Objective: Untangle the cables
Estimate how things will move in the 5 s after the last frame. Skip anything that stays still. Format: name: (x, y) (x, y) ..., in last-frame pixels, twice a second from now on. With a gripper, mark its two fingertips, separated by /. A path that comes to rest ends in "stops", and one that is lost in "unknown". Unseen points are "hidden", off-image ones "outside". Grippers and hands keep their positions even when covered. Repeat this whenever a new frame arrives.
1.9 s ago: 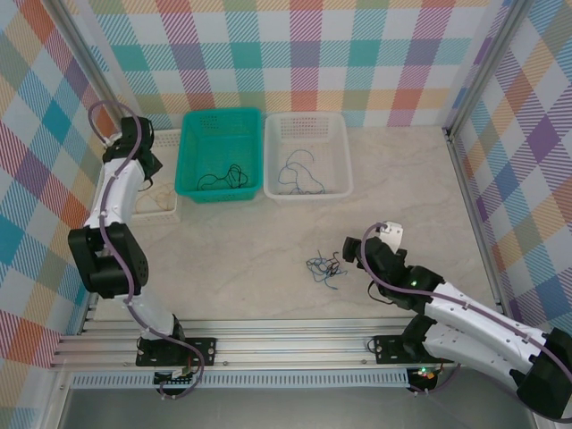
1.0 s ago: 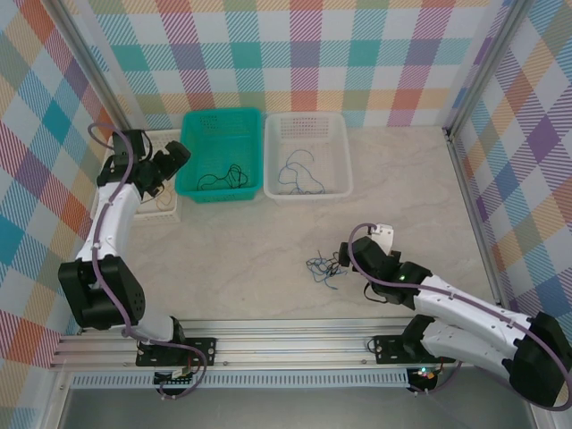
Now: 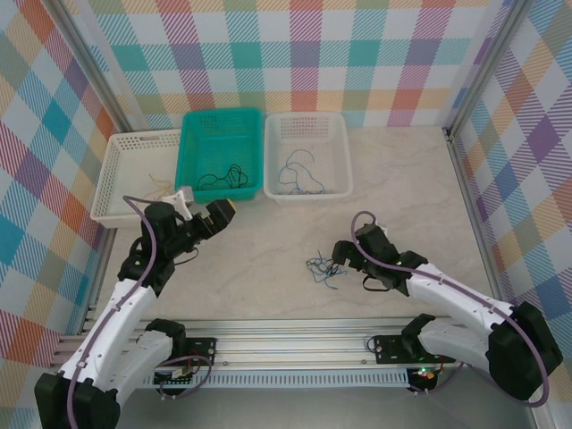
thin blue cable: (324, 269) (324, 269) (324, 269) (323, 269) (322, 271) (320, 270) (314, 271) (315, 254) stops
robot's left gripper: (215, 218)/(233, 205) (230, 223)/(250, 213) (233, 226)/(254, 216) (249, 229)/(270, 220) (274, 240)/(298, 234) (278, 251)/(302, 245) (267, 249)/(291, 243) (274, 249)/(295, 245) (293, 243)/(307, 242) (293, 244)/(305, 247) (296, 245)/(306, 248)
robot's right gripper: (339, 251)/(368, 259) (327, 257)/(355, 263) (324, 258)/(345, 267) (327, 261)/(341, 268) (326, 262)/(338, 267) (327, 263)/(334, 266) (321, 261)/(321, 261) (321, 246)/(321, 246) stops

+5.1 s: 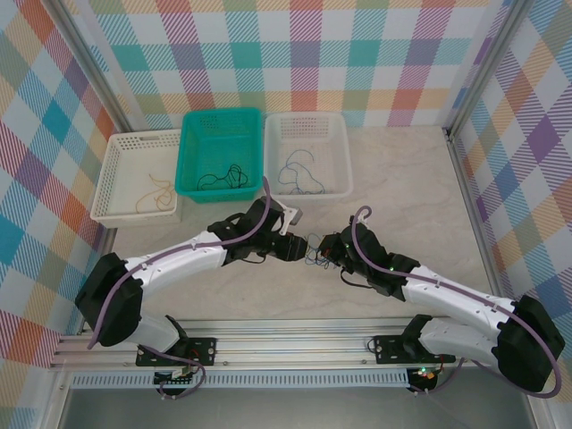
thin blue cable: (317, 252) (316, 253) (316, 254) (294, 252) (294, 250) (296, 248) (298, 249) (302, 247) (306, 244) (311, 245) (317, 246)
thin black cable: (323, 259) (321, 260) (324, 265) (299, 263) (297, 262) (299, 260) (301, 261) (303, 258) (305, 256) (309, 258) (314, 261)
robot's left gripper: (296, 246)/(306, 250) (302, 248)/(302, 248) (297, 239)/(297, 239) (288, 240)/(289, 240) (290, 239)/(290, 239) (294, 237)/(294, 237) (293, 238)/(294, 238) (294, 244)/(294, 244) (281, 244)/(282, 244) (262, 236)/(263, 236) (269, 228)/(270, 228)
robot's right gripper: (322, 242)/(322, 243) (321, 244)/(321, 245) (323, 250)/(324, 251) (321, 257)/(340, 265) (307, 253)/(334, 250) (301, 249)/(315, 249) (305, 242)/(310, 243) (309, 236)/(309, 236) (318, 233)/(318, 233) (349, 225)/(350, 225) (342, 229)/(342, 229)

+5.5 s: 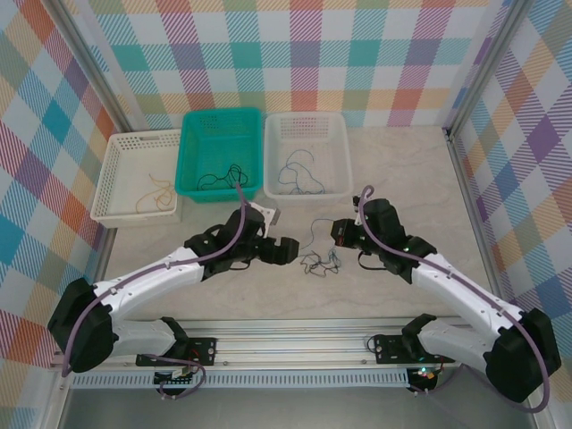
thin blue cable: (324, 248) (338, 251) (341, 253) (345, 253) (351, 250) (358, 244) (354, 243) (388, 253) (398, 251) (358, 221) (322, 156)
thin black cable: (318, 265) (325, 264) (327, 264) (328, 265) (325, 261) (302, 246) (240, 241) (173, 256) (183, 250) (212, 246) (213, 247)
robot's left gripper: (268, 239)/(294, 246) (284, 259)/(310, 269) (307, 254)/(326, 264) (315, 256)/(326, 263) (308, 261)/(309, 261) (253, 242)/(254, 242) (181, 240)/(182, 240) (149, 250)/(149, 250) (179, 245)/(179, 244) (208, 241)/(209, 241) (209, 243)/(209, 243)
robot's right gripper: (332, 227)/(333, 227) (374, 247)/(375, 247) (378, 254)/(379, 254) (379, 250)/(380, 250) (398, 248)/(399, 248) (418, 253)/(418, 254) (421, 252)/(422, 252) (441, 252)/(442, 253) (414, 229)/(414, 229) (370, 189)/(371, 189) (342, 113)/(342, 113)

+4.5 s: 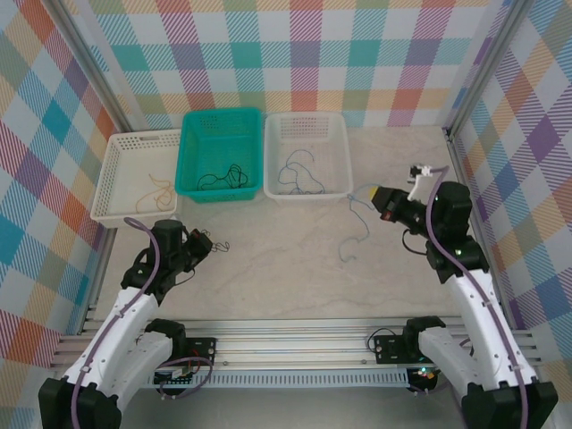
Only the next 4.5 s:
thin blue cable: (358, 221) (322, 156) (315, 157) (308, 159) (302, 161) stops
thin black cable: (212, 246) (213, 247) (215, 242) (217, 237) (222, 215) (233, 139) (233, 136) (234, 148) (236, 160) (237, 167)
robot's left gripper: (208, 241)/(209, 241) (209, 243)/(209, 243) (208, 245)/(208, 244) (211, 244)/(212, 244) (218, 216)/(218, 216) (211, 99)/(212, 99) (210, 121)/(230, 113) (164, 198)/(198, 190) (178, 223)/(209, 219) (179, 216)/(209, 213)
robot's right gripper: (371, 190)/(371, 190) (342, 115)/(342, 115) (322, 99)/(324, 100) (317, 140)/(345, 144) (360, 185)/(391, 195) (373, 188)/(405, 199) (377, 189)/(409, 199) (393, 210)/(424, 219) (377, 210)/(406, 211) (377, 207)/(406, 208)

